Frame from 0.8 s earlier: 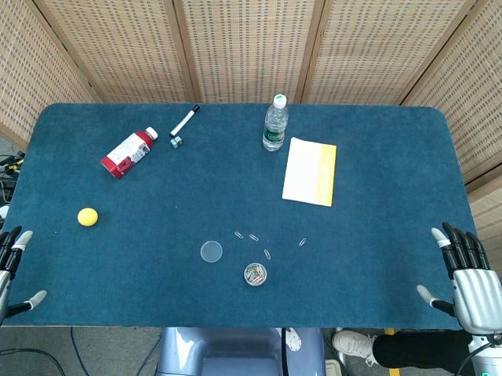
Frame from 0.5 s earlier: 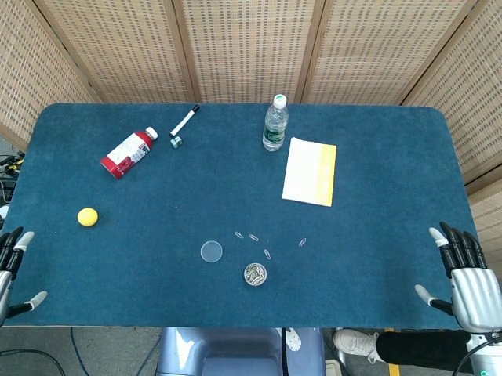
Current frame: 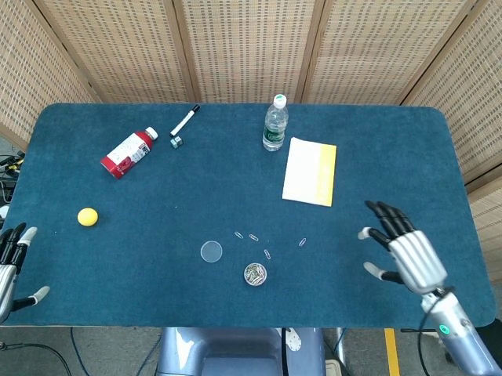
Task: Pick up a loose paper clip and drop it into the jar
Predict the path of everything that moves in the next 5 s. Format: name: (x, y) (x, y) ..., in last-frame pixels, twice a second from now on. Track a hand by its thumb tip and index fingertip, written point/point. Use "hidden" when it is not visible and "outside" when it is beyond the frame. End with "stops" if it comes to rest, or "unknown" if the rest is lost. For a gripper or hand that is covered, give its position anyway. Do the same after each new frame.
right robot hand: (365, 264)/(359, 237) (309, 244)/(302, 233) (303, 244)/(297, 236) (305, 247)/(300, 239) (304, 246)/(300, 240) (303, 245)/(301, 242) (300, 243)/(300, 241) (273, 256)/(271, 254) (250, 276)/(247, 273) stops

